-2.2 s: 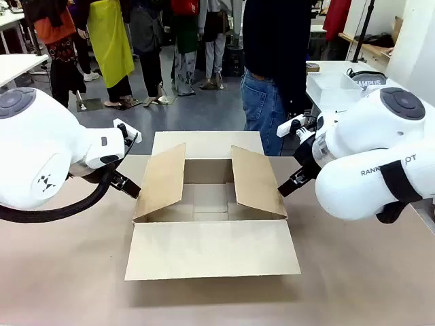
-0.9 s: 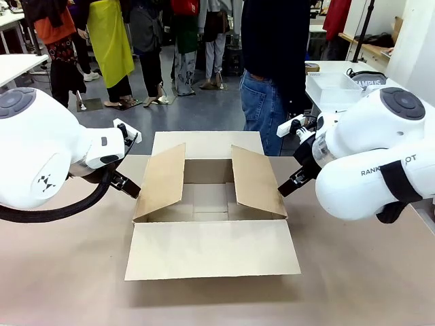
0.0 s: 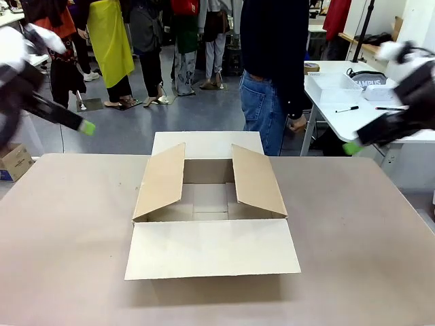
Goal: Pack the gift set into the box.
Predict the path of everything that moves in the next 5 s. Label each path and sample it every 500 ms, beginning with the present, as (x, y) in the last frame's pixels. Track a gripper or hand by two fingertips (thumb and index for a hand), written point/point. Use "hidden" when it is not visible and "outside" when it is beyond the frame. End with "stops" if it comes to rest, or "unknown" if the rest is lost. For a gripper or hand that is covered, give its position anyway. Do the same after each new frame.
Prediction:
white marker with black cap: (347, 109) (347, 109) (347, 109) (352, 93) hidden hidden hidden hidden hidden hidden hidden
hand on the left: (304, 127)/(297, 132) (323, 119)/(322, 122) (343, 111)/(347, 113) (357, 89)/(360, 92) (347, 84)/(350, 87) outside outside (382, 86)/(387, 88) (359, 83)/(364, 87) (336, 84)/(340, 88) (338, 83)/(343, 87)
robot's left gripper: (91, 133)/(67, 120) outside outside outside (118, 159)/(104, 166) (119, 156)/(104, 164) (185, 162)/(153, 164) (204, 162)/(168, 162) (203, 171)/(166, 168) (194, 175)/(158, 170) (201, 173)/(167, 168)
robot's right gripper: (372, 144)/(344, 149) outside outside outside (338, 171)/(317, 157) (319, 179)/(296, 167) (315, 187)/(293, 176) (315, 185)/(292, 173) (306, 167)/(286, 154) stops

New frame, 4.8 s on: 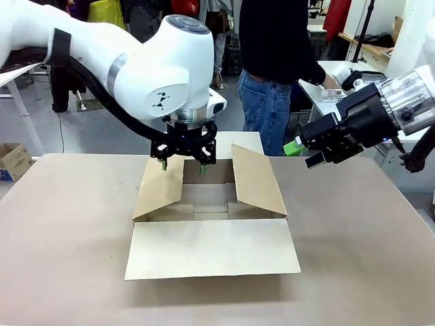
small white box: (379, 92) (379, 92) (379, 92) (379, 91) (374, 84) (352, 77) (337, 88) (331, 93) hidden hidden hidden
hand on the left: (336, 88)/(341, 91) (341, 75)/(345, 80) (387, 80)/(396, 79) (381, 87)/(392, 87) (383, 78)/(393, 76) (358, 71)/(364, 70) (342, 82)/(347, 83) (335, 87)/(341, 88) outside outside outside
robot's left gripper: (202, 172)/(167, 168) (196, 177)/(162, 172) (195, 177)/(162, 174) (196, 178)/(162, 174) (174, 170)/(140, 162) (152, 162)/(115, 157) (118, 157)/(81, 160) (120, 177)/(92, 184) stops
robot's right gripper: (307, 165)/(287, 152) (307, 165)/(287, 152) (307, 165)/(287, 152) (307, 165)/(287, 152) (307, 165)/(287, 152) (307, 165)/(287, 152) (307, 165)/(287, 152) (307, 165)/(287, 152) (307, 165)/(287, 152) (231, 179)/(196, 176) (245, 179)/(209, 181)

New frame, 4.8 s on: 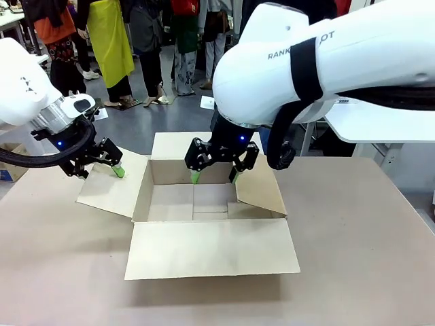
white plastic basket: (333, 90) (333, 90) hidden hidden hidden (333, 89) (333, 86) (330, 78) (327, 65) (305, 75) (287, 81)
grey CAMPUS pencil case: hidden hidden hidden hidden hidden hidden (339, 79) (339, 72) (338, 60) (315, 71) (296, 77)
small white box: hidden hidden hidden hidden hidden hidden (338, 90) (329, 81) (315, 67) (282, 74) (258, 77)
hand on the left: outside outside outside outside outside outside (347, 88)/(345, 94) (335, 80)/(333, 86) (313, 65)/(312, 72) (274, 67)/(275, 75) (246, 66)/(247, 78)
hand on the right: outside outside outside outside outside outside (318, 68)/(325, 67) (321, 61)/(329, 61) (326, 50)/(337, 50) (315, 59)/(326, 61) (310, 66)/(320, 69)
robot's right gripper: (231, 181)/(195, 180) (263, 170)/(227, 176) (253, 174)/(220, 176) (262, 174)/(229, 178) (278, 159)/(244, 163) (315, 161)/(278, 156) (342, 192)/(309, 178) stops

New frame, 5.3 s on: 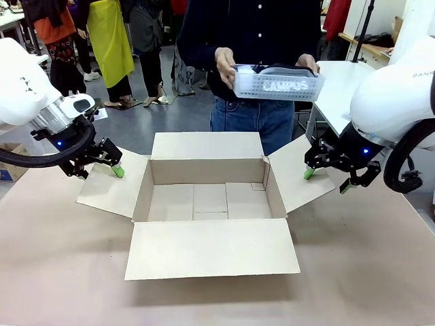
white plastic basket: (277, 83) (243, 88) (207, 149) (208, 187) (209, 196) stops
grey CAMPUS pencil case: (285, 79) (251, 84) (218, 153) (219, 198) (219, 207) stops
small white box: (247, 77) (211, 78) (170, 139) (172, 187) (172, 197) (172, 197) (172, 197) (172, 197) (172, 197) (172, 197) hidden
hand on the left: (235, 65)/(233, 79) (203, 65)/(194, 75) (154, 126)/(146, 132) (156, 171)/(148, 183) (181, 153)/(165, 167) (203, 131)/(192, 137) outside outside (144, 141)/(146, 151) (128, 156)/(145, 175) (141, 192)/(148, 198)
hand on the right: (310, 71)/(317, 73) (291, 75)/(297, 83) (262, 130)/(271, 139) (254, 171)/(265, 181) (248, 151)/(265, 165) (255, 139)/(264, 145) (265, 149)/(268, 155) (264, 147)/(268, 154) (263, 140)/(270, 149) (258, 157)/(265, 167) (259, 161)/(265, 164)
robot's left gripper: (121, 176)/(93, 183) (121, 176)/(93, 183) (121, 176)/(93, 183) (121, 176)/(93, 183) (121, 176)/(93, 183) (120, 175)/(93, 182) (42, 130)/(43, 150) outside/(9, 177) outside outside outside
robot's right gripper: (340, 191)/(307, 176) (340, 191)/(307, 176) (340, 191)/(307, 176) (340, 191)/(307, 176) (340, 191)/(307, 176) (340, 191)/(307, 176) (407, 164)/(393, 126) outside outside stops

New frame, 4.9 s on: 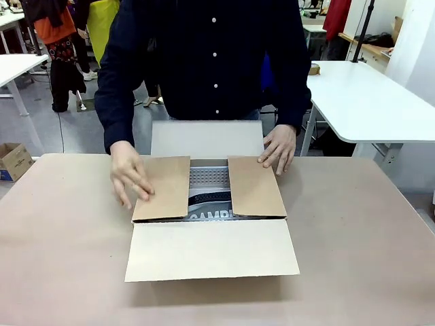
brown cardboard box: (211, 200) (211, 200) (211, 200) (209, 207) (206, 209) stops
hand on the left: (149, 188)/(148, 198) (109, 207)/(148, 197) (172, 201)/(166, 228) (179, 173)/(157, 185) (184, 162)/(156, 171) (186, 162)/(159, 174) stops
hand on the right: (260, 160)/(265, 166) (257, 163)/(263, 159) (226, 164)/(219, 157) (235, 177)/(247, 185) (237, 176)/(257, 192) (236, 166)/(255, 186) (236, 161)/(254, 181) stops
robot's left gripper: outside outside outside outside outside (10, 146)/(43, 167) (82, 175)/(109, 181) (123, 148)/(142, 142) (142, 164)/(161, 145) (147, 167)/(164, 148) (174, 186)/(184, 164)
robot's right gripper: outside outside outside outside outside (404, 178)/(402, 135) (321, 183)/(313, 158) (275, 158)/(270, 148) (235, 154)/(232, 161) (230, 156)/(228, 169) (225, 169)/(225, 189)

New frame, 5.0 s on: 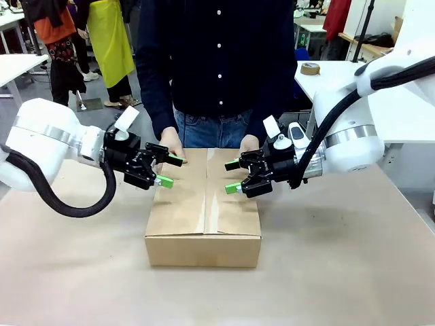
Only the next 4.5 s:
roll of brown tape: (310, 69) (310, 69) (310, 69) (310, 69) (311, 68) (314, 66) (317, 65) (281, 62) (232, 70) (228, 90)
hand on the left: (186, 162)/(160, 174) (186, 162)/(160, 174) (186, 162)/(160, 174) (192, 156)/(173, 166) (233, 135)/(232, 141) (258, 118)/(255, 124) (283, 101)/(278, 107) (272, 58)/(273, 71) (217, 59)/(219, 67) (189, 19)/(188, 27)
hand on the right: (237, 160)/(254, 180) (236, 160)/(254, 180) (237, 161)/(254, 180) (237, 153)/(249, 169) (237, 126)/(239, 132) (275, 92)/(280, 94) (312, 59)/(320, 57) (279, 57)/(291, 69) (226, 56)/(237, 70) (227, 69)/(231, 85)
robot's left gripper: (174, 186)/(184, 164) (185, 202)/(192, 178) (180, 198)/(185, 176) stops
robot's right gripper: (225, 169)/(225, 189) (224, 175)/(223, 192) (221, 180)/(222, 197) stops

